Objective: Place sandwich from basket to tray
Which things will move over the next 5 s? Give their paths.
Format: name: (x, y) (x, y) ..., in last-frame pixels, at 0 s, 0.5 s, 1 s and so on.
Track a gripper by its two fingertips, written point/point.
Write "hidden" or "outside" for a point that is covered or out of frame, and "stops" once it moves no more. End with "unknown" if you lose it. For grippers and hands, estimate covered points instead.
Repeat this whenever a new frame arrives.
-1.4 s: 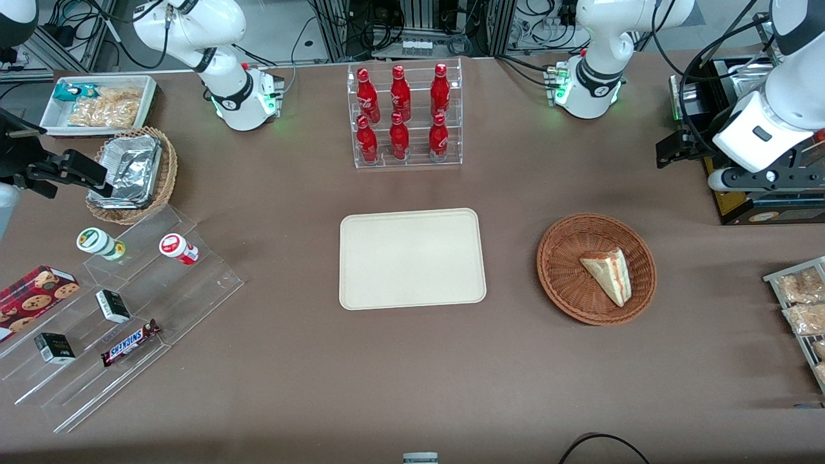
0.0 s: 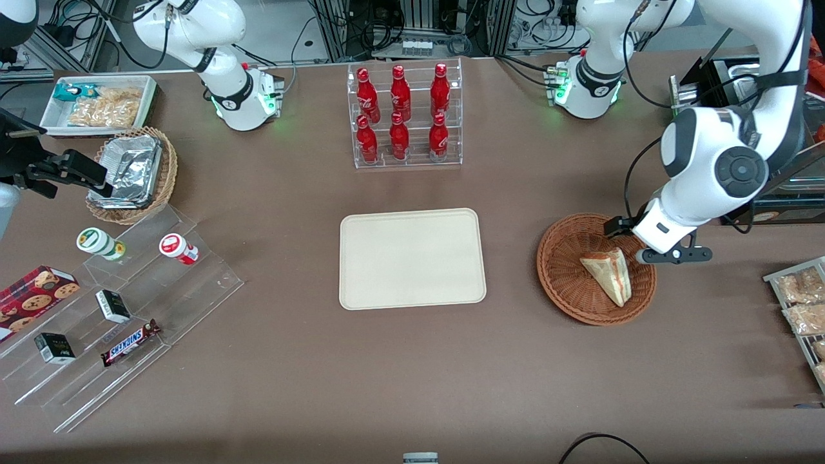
triangular sandwich: (610, 275) (610, 275) (610, 275) (610, 275) (610, 274) (604, 270) (553, 266) (502, 261) (452, 257) (439, 258) (426, 260)
gripper: (611, 236)/(650, 234) (603, 256)/(635, 242) (602, 262)/(632, 245) (598, 272)/(626, 254) (598, 279)/(618, 264) (604, 263)/(613, 258) (589, 248)/(594, 246) (514, 233)/(520, 233) (448, 234)/(454, 234) (416, 241)/(421, 240) (413, 245)/(418, 245)

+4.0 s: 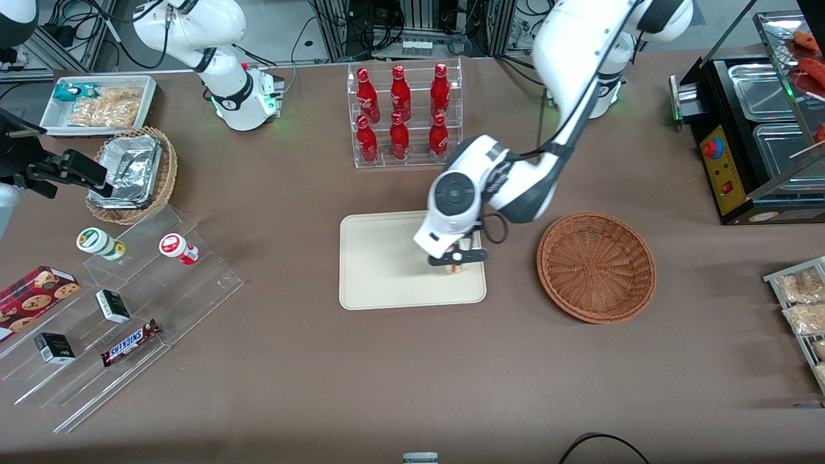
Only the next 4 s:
triangular sandwich: (452, 256) (439, 258) (426, 260) (415, 261) stops
gripper: (450, 234)/(456, 233) (416, 240)/(422, 240) (413, 245)/(418, 245) (397, 249)/(423, 246) (399, 234)/(437, 230) (460, 243)/(499, 233) (512, 235)/(553, 226) (562, 215)/(605, 207) (624, 196)/(672, 193)

